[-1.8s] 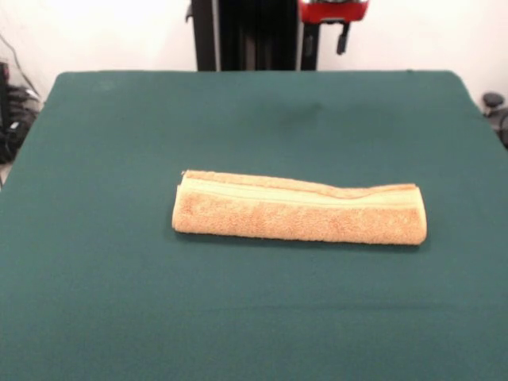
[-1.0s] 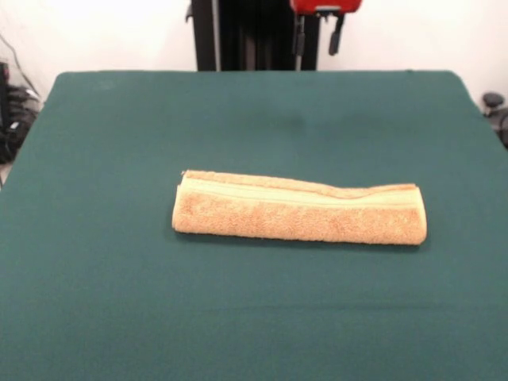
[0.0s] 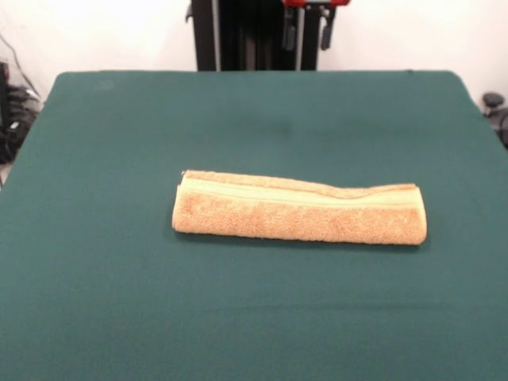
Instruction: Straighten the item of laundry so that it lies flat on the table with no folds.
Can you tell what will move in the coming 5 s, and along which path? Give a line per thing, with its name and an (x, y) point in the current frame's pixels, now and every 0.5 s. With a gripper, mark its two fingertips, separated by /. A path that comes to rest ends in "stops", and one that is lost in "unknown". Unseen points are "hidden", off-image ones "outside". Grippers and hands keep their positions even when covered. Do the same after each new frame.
gripper: (322, 48)/(295, 48) (317, 43)/(291, 43) (330, 51)/(305, 51) (328, 88)/(303, 88) (326, 137)/(300, 137) (344, 168)/(317, 168) (353, 170)/(327, 169) (356, 171)/(330, 169) (397, 180)/(368, 178) (430, 172)/(398, 170) (451, 173)/(418, 172)

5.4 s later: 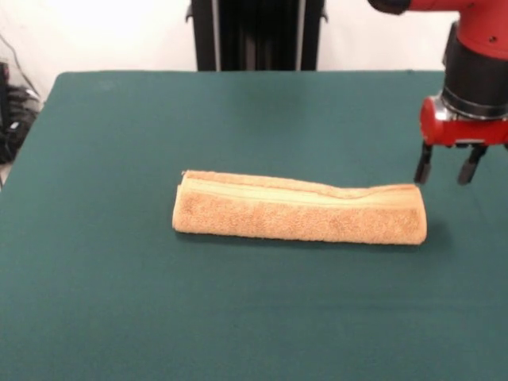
orange towel: (298, 210) (298, 209) (298, 209) (297, 209) (275, 208) (212, 204) (172, 202) (162, 209) (163, 217) stops
gripper: (459, 183)/(427, 182) (451, 204)/(421, 203) (464, 215)/(434, 214) (463, 216)/(433, 214) (436, 203)/(405, 201) (350, 165)/(320, 160) (304, 143)/(274, 137) (306, 144)/(275, 138) (318, 130)/(287, 125) (308, 125)/(277, 120) (275, 139)/(245, 134)

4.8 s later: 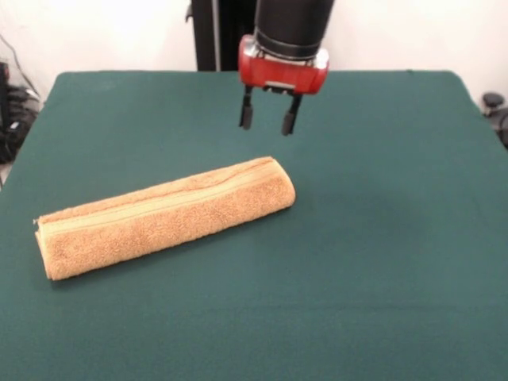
gripper: (285, 130)/(255, 125) (275, 149)/(246, 145) (279, 160)/(251, 156) (285, 169)/(258, 166) (291, 177)/(264, 175) (291, 177)/(264, 175) (291, 177)/(264, 174) (290, 177)/(264, 174) (286, 177)/(259, 174) stops

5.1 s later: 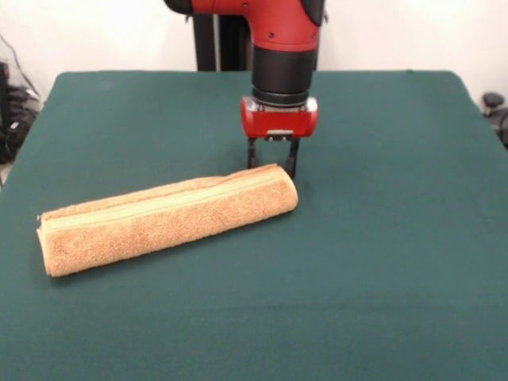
gripper: (284, 175)/(257, 175) (288, 175)/(262, 177) (292, 172)/(267, 175) (330, 151)/(307, 153) (326, 146)/(303, 145) (280, 147)/(254, 144) (288, 143)/(263, 141) (293, 131)/(267, 129) (279, 109)/(253, 105) (275, 132)/(249, 128) (287, 156)/(261, 152)

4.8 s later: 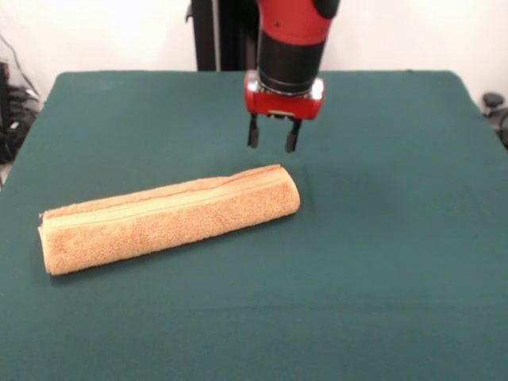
gripper: (284, 149)/(257, 145) (286, 169)/(259, 166) (286, 169)/(259, 166) (286, 170)/(260, 166) (286, 170)/(260, 166) (286, 171)/(260, 166) (286, 171)/(260, 166) (287, 172)/(260, 166) (294, 165)/(264, 160) (293, 154)/(260, 148) (296, 165)/(263, 159)

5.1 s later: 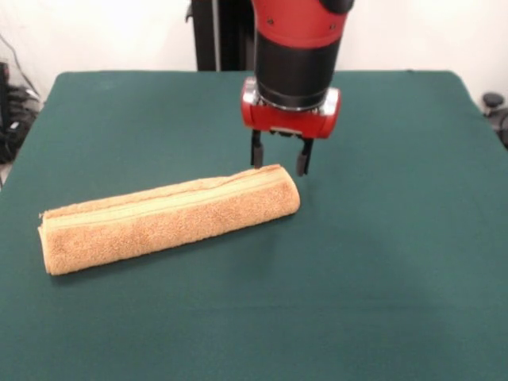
gripper: (295, 170)/(263, 164) (298, 198)/(267, 193) (298, 204)/(269, 199) (297, 204)/(268, 199) (298, 204)/(268, 200) (299, 204)/(270, 199) (298, 203)/(268, 199) (295, 200)/(269, 197) (282, 198)/(282, 198) stops

